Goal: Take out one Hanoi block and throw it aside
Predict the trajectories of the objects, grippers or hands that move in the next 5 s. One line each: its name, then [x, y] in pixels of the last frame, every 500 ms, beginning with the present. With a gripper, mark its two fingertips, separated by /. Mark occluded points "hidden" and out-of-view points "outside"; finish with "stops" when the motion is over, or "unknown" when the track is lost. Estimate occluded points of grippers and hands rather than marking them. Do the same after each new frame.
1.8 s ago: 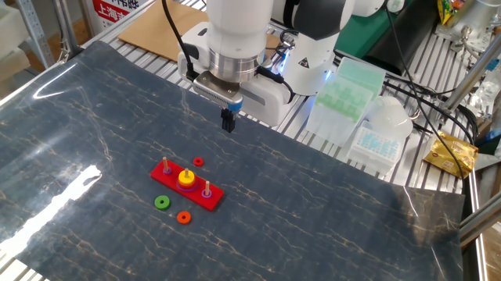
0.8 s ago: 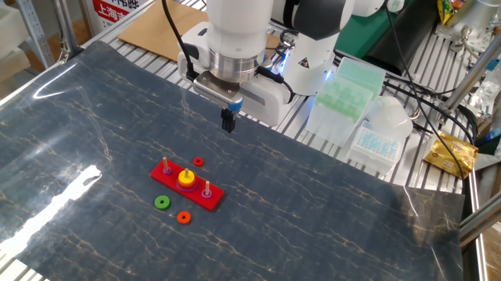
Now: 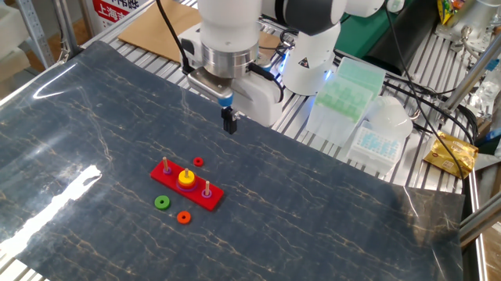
gripper: [230, 131]/[230, 131] [229, 132]/[229, 132] [228, 133]/[228, 133] [213, 135]/[213, 135] [207, 136]/[207, 136] [199, 137]/[199, 137] [199, 137]/[199, 137] [199, 137]/[199, 137] [199, 135]/[199, 135] [197, 135]/[197, 135] [190, 139]/[190, 139]

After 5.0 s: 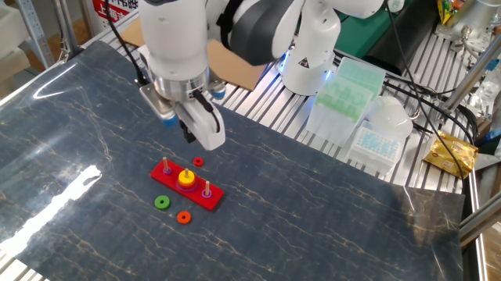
gripper: [191, 139]/[191, 139] [186, 142]/[186, 142] [187, 150]/[187, 150] [188, 156]/[188, 156] [189, 160]/[189, 160] [189, 164]/[189, 164] [187, 168]/[187, 168] stops

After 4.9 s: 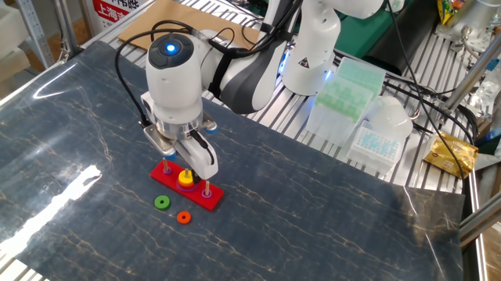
gripper: [186, 169]/[186, 169] [176, 158]/[196, 182] [178, 160]/[197, 185] [180, 161]/[196, 187] [180, 163]/[196, 189] stops

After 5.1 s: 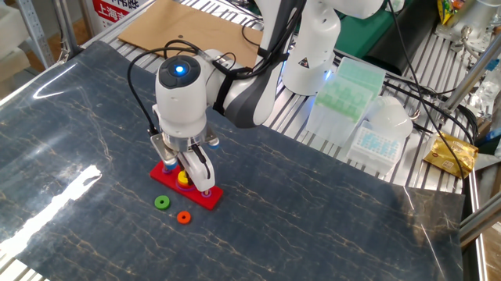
yellow ring: [186, 177] [186, 177] [185, 173] [184, 167] [184, 164] [188, 162] [187, 166] [194, 173] [200, 178] [204, 179] [205, 179]
gripper: [181, 165]/[196, 191] [181, 165]/[196, 191] [186, 170]/[191, 178] [185, 164]/[190, 173] [185, 161]/[190, 169] [189, 159]/[195, 168] [188, 163]/[193, 173] [192, 169]/[197, 178] [201, 174]/[205, 183] [205, 175]/[210, 184] [206, 175]/[211, 184]

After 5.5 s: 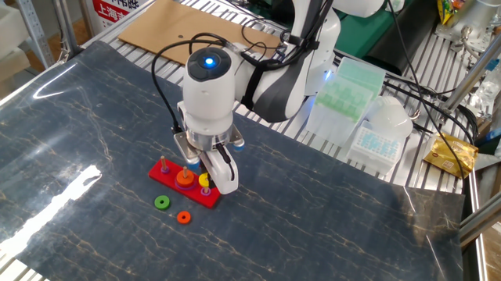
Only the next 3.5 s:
gripper: [207, 176]/[212, 185] [207, 178]/[212, 187] [207, 179]/[212, 188] [207, 179]/[212, 188] [207, 179]/[212, 188] [202, 170]/[217, 197] [199, 156]/[217, 183] [192, 143]/[214, 168]

